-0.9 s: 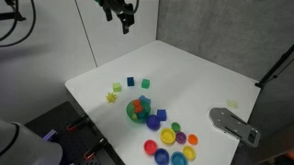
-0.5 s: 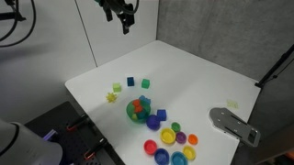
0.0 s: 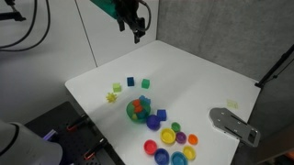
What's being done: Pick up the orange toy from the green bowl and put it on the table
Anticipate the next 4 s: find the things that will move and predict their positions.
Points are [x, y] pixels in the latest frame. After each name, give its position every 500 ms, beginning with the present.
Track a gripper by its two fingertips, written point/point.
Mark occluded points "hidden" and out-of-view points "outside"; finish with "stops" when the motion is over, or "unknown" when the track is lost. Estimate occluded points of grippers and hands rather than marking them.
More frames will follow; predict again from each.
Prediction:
black robot gripper: [122, 31]/[136, 43] [133, 50]/[146, 61] [137, 63]/[148, 75] [139, 76]/[150, 88] [140, 87]/[150, 99] [137, 98]/[145, 111] [136, 105]/[142, 118] [137, 107]/[141, 119] [138, 104]/[140, 113]

